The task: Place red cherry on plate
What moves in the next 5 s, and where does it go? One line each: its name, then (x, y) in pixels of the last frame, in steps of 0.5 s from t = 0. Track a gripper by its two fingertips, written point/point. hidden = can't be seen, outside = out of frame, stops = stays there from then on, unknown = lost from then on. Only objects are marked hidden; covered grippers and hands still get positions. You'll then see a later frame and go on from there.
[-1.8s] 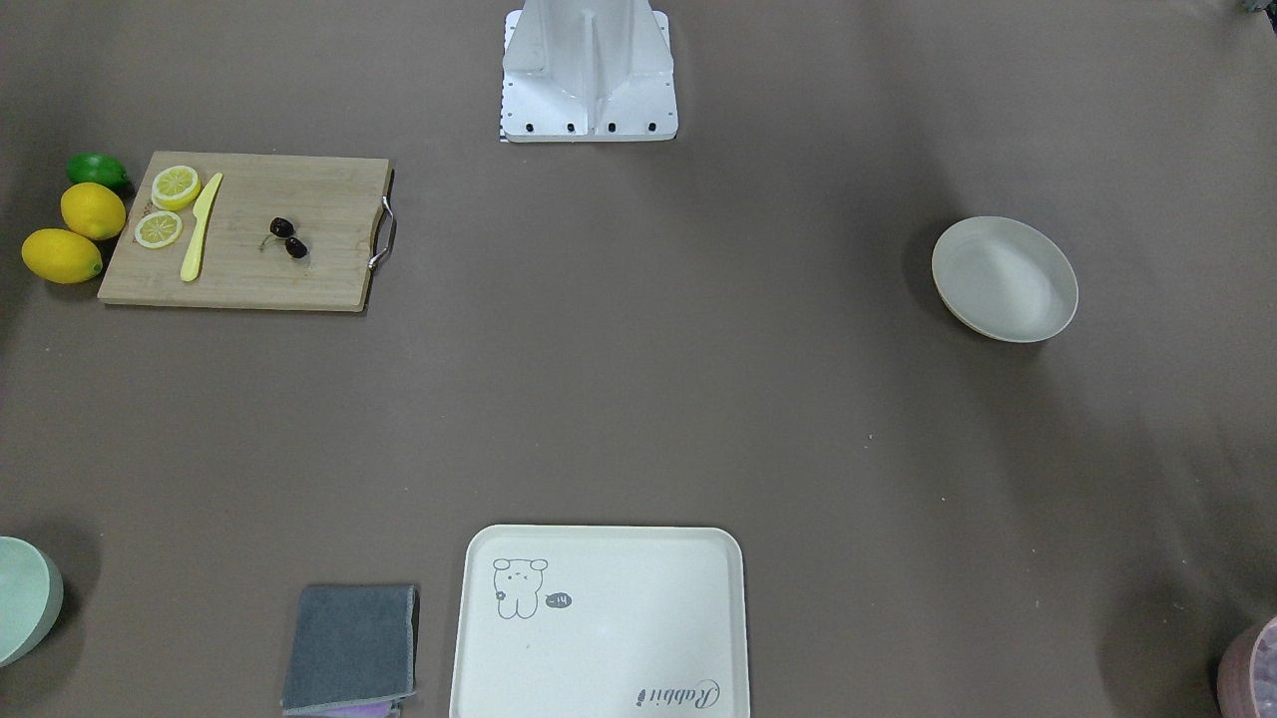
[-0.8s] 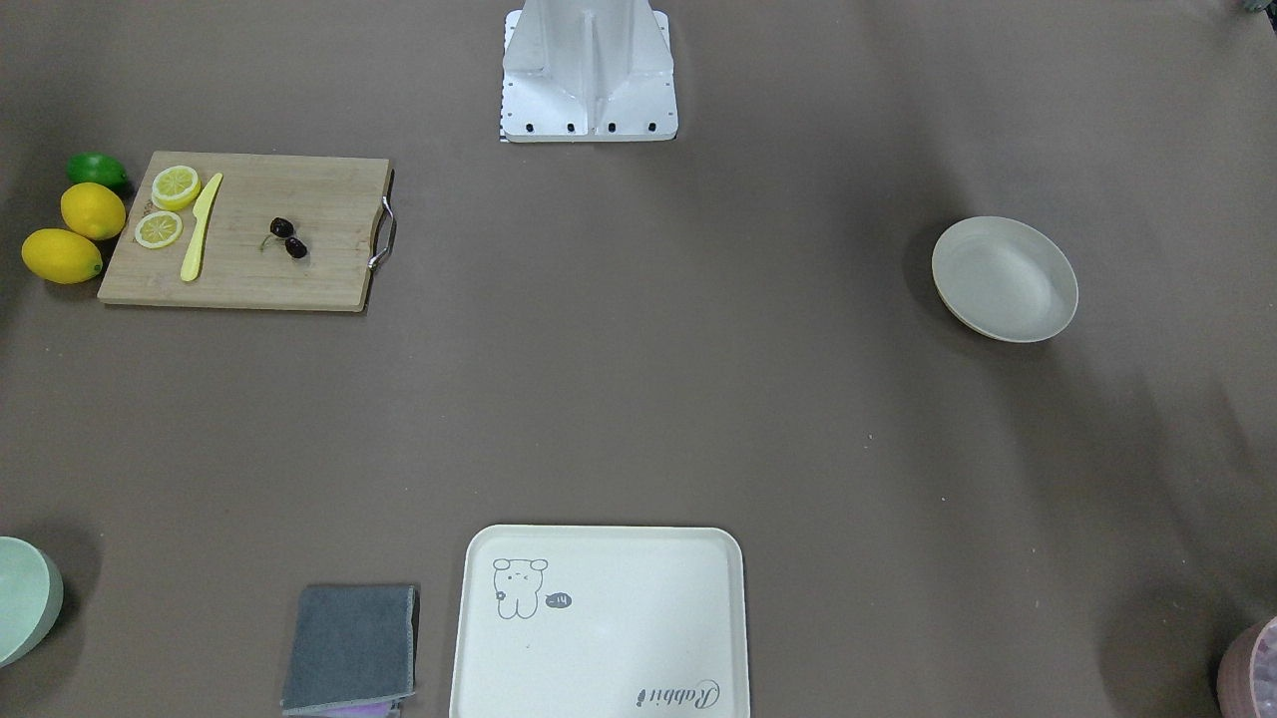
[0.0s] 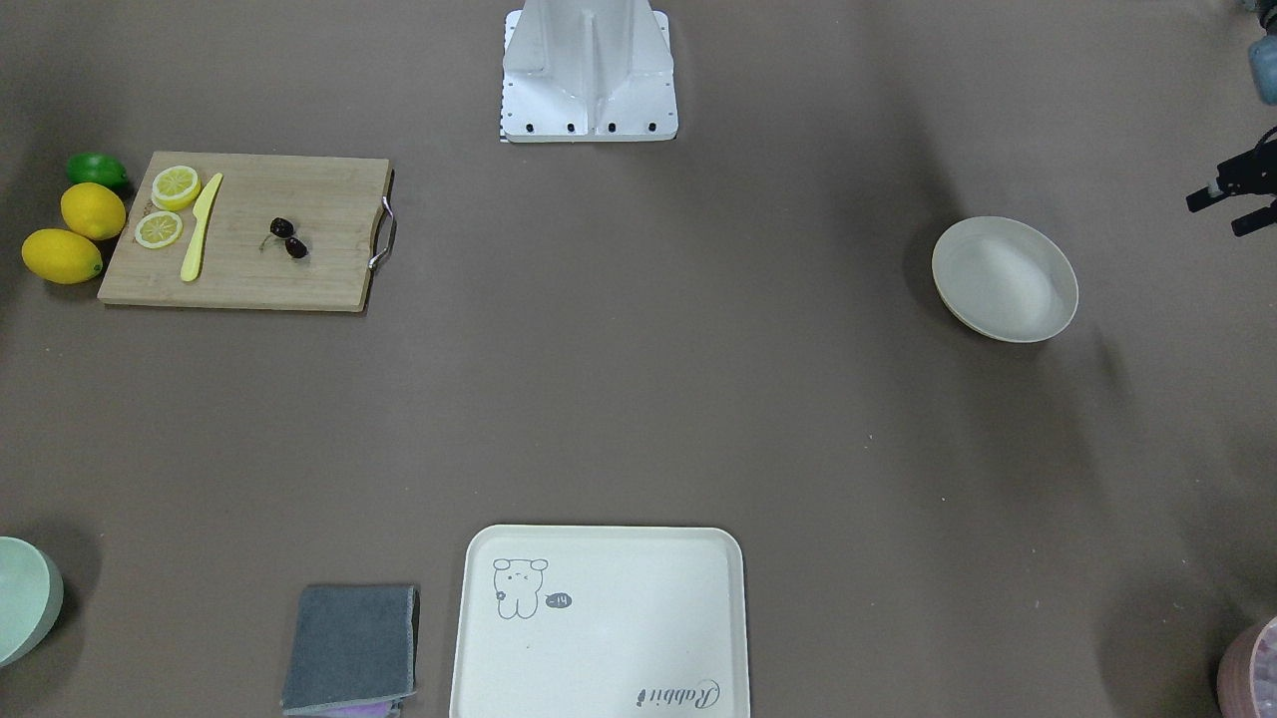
round cream plate: (1004, 279) (1004, 279) (1004, 279) (1004, 279) (1004, 279) (997, 277) (988, 275) (963, 274) (893, 281) (775, 297) (682, 301)
robot's left gripper: (1233, 230)/(1190, 207) (1184, 243)/(1140, 219) (1144, 270)/(1100, 249) (1105, 278)/(1061, 261) (1088, 280)/(1047, 264) (1055, 276)/(1040, 271) (1040, 275)/(1039, 274) (1033, 275)/(1032, 275) (964, 273)/(962, 273) (866, 297)/(864, 297) (729, 290)/(726, 290)

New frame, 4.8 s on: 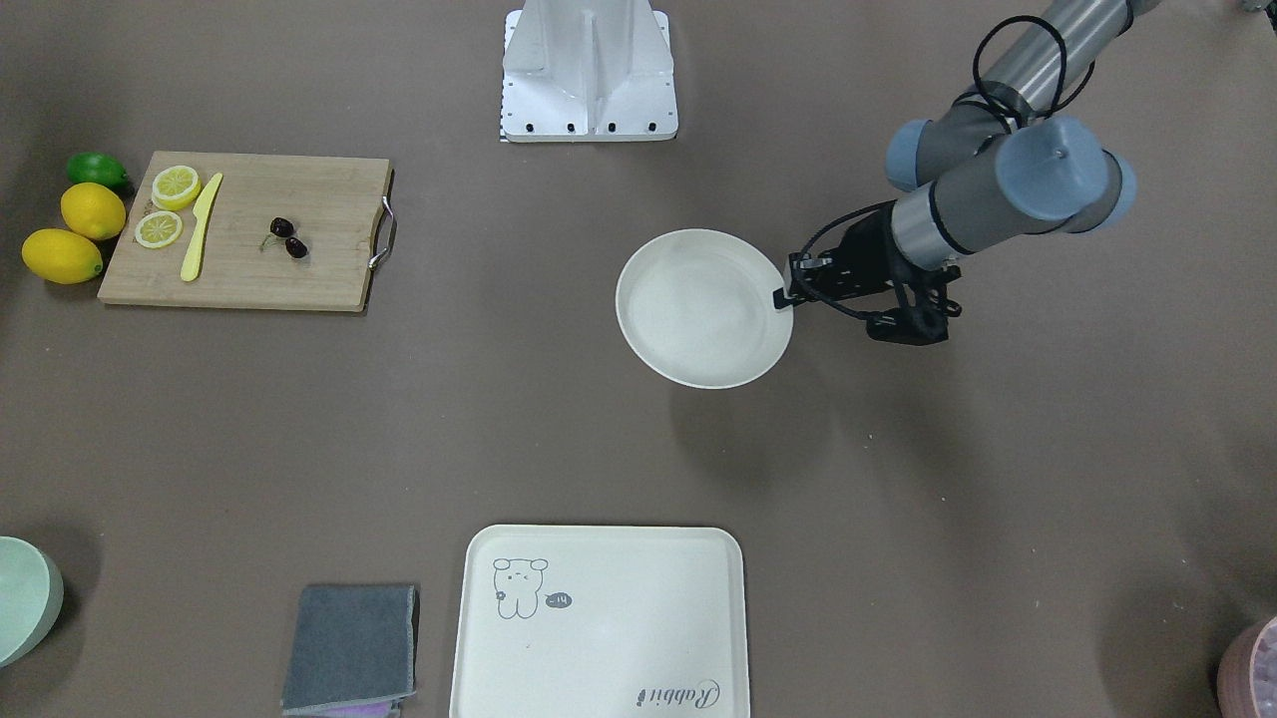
round cream plate: (704, 307) (649, 291) (595, 275) stops
robot's left gripper: (782, 303)/(779, 303) (686, 275)/(683, 275) (666, 271)/(664, 271) (665, 273)/(661, 273) (701, 269)/(649, 261) (835, 243)/(776, 224) (1059, 246)/(1001, 224) (1162, 262)/(1104, 243) (1168, 262)/(1112, 241) stops

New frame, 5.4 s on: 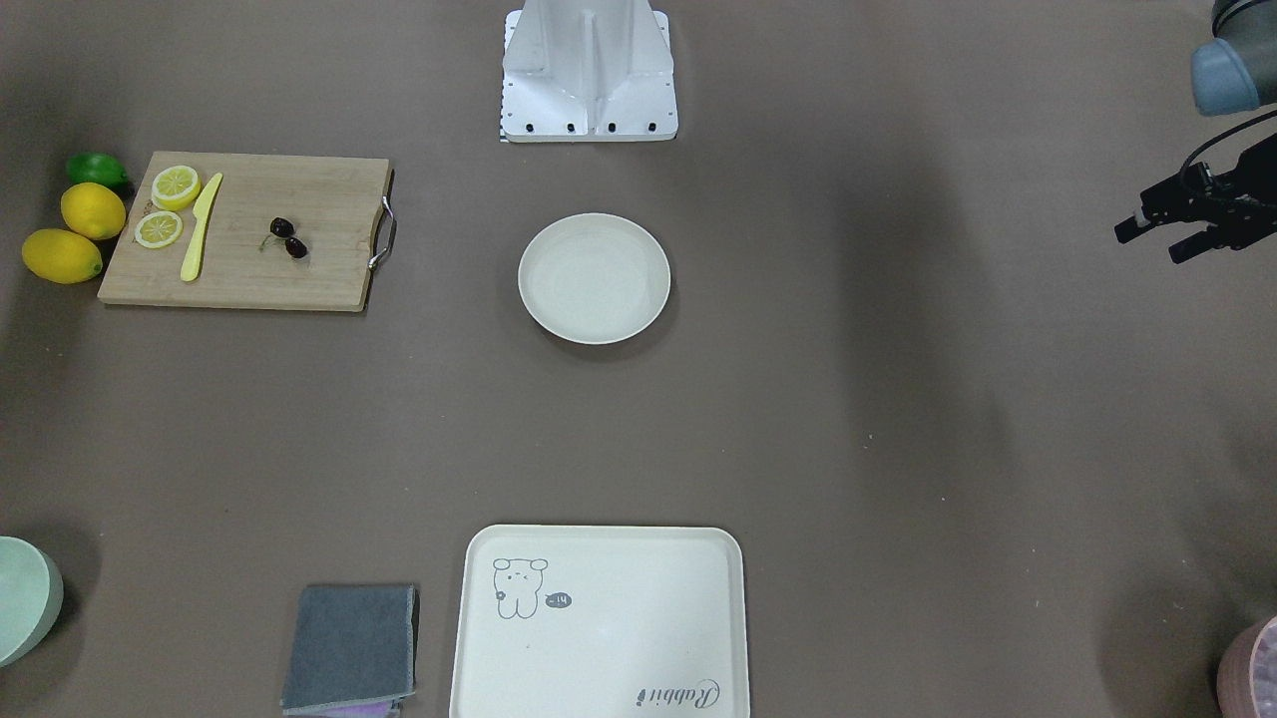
pair of dark red cherries: (287, 237) (287, 237) (287, 237) (287, 237) (287, 237) (287, 237) (287, 237) (287, 237) (278, 231) (253, 213) (233, 192)
robot's left gripper: (1173, 259)/(1122, 238) (1199, 268)/(1148, 246) (1218, 264)/(1169, 243) (1242, 259)/(1193, 237) (1247, 254)/(1199, 231) (1252, 252)/(1206, 234) (1259, 252)/(1213, 234) (1264, 254)/(1218, 236) (1269, 252)/(1222, 234) (1271, 245)/(1223, 224) outside/(1232, 185)
robot's right gripper: outside outside (173, 168)/(87, 186) (256, 158)/(178, 181) (278, 174)/(207, 201) (295, 208)/(232, 238) (309, 219)/(255, 246) (307, 234)/(263, 256) (297, 246)/(275, 256) (290, 241)/(277, 247) (240, 195)/(225, 200)

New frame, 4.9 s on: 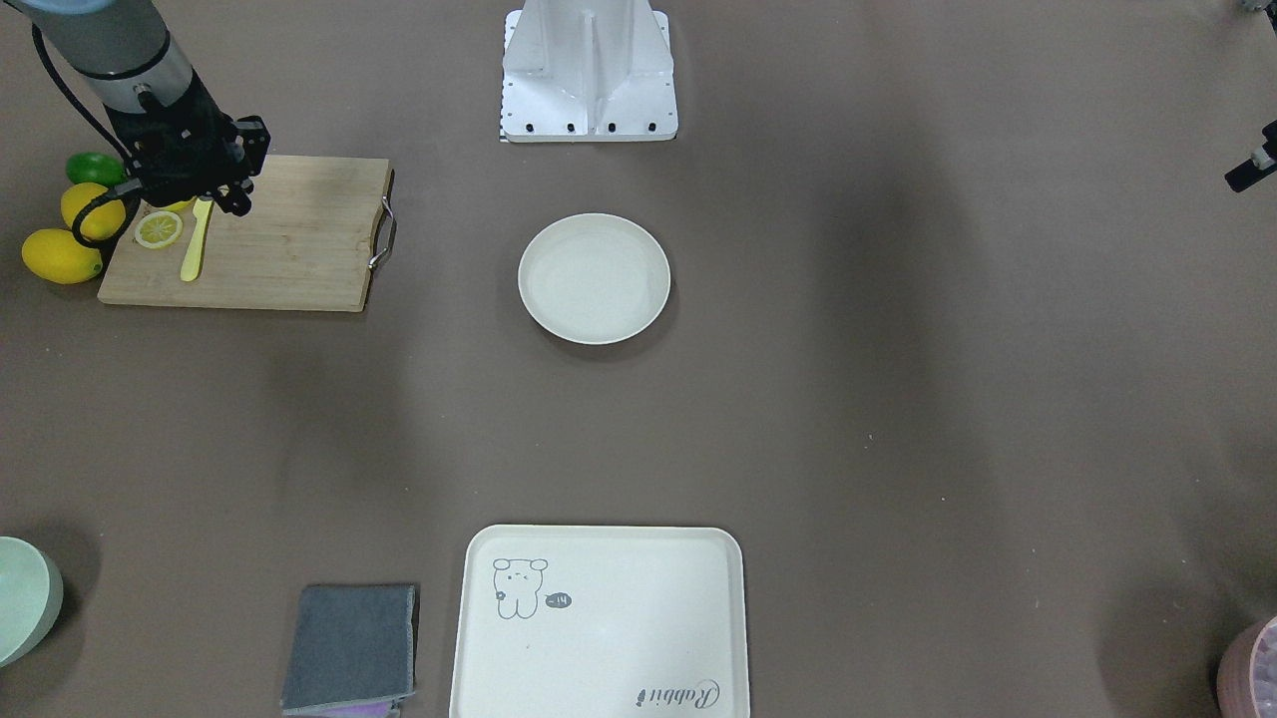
pair of dark red cherries: (231, 197) (244, 148) (387, 160) (475, 172) hidden hidden hidden hidden (591, 279) stops
robot's left gripper: outside/(1230, 187) outside/(1244, 176) outside/(1252, 169) outside/(1262, 153) outside/(1261, 144) outside/(1263, 147) outside/(1264, 149) outside/(1265, 151) outside/(1265, 153) outside/(1263, 159) outside/(1236, 201)
robot's right gripper: (246, 204)/(231, 210) (244, 146)/(227, 151) (382, 161)/(366, 166) (518, 170)/(504, 173) (597, 197)/(584, 199) (614, 255)/(602, 257) (600, 288)/(589, 291) (620, 284)/(584, 293) (641, 210)/(571, 226) (471, 215)/(390, 232) (167, 269)/(61, 287)

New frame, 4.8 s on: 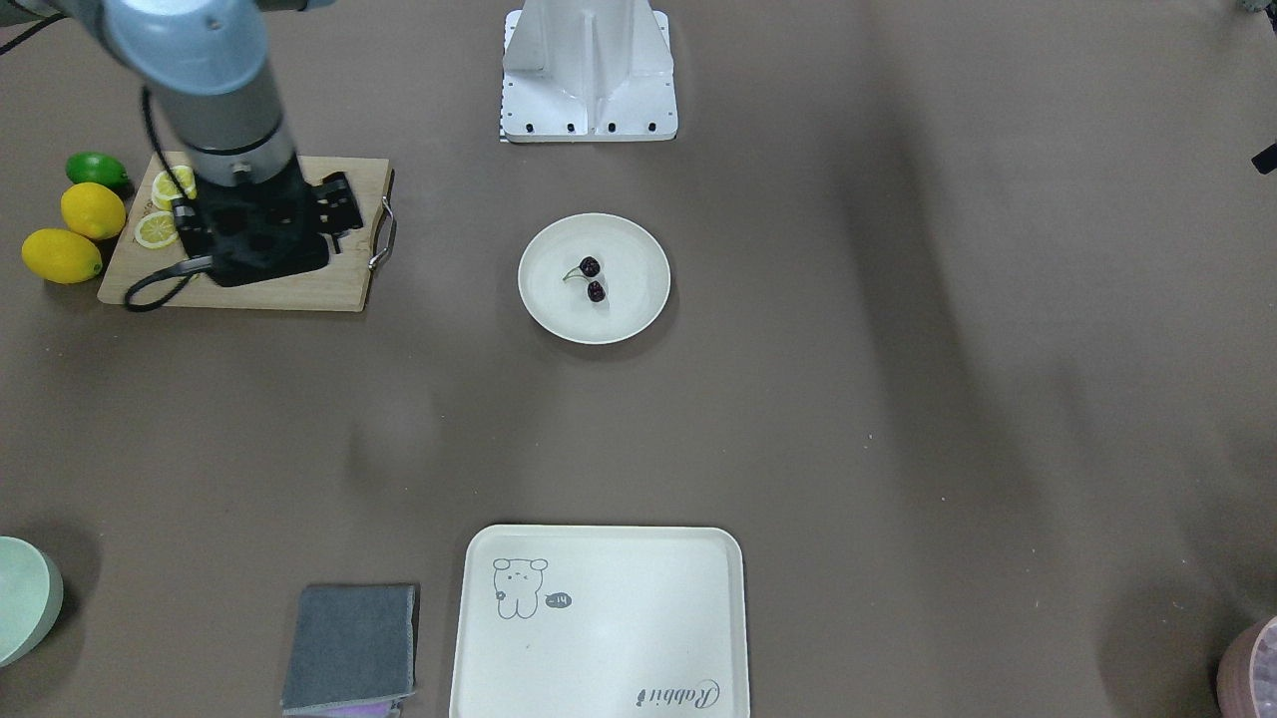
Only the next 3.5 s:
robot's left gripper: outside/(1252, 176) outside/(1225, 223) (1272, 239)/(1217, 212) outside/(1223, 211) outside/(1250, 260) outside/(1272, 278) outside outside
robot's right gripper: (292, 252)/(197, 270) outside outside outside outside outside outside outside

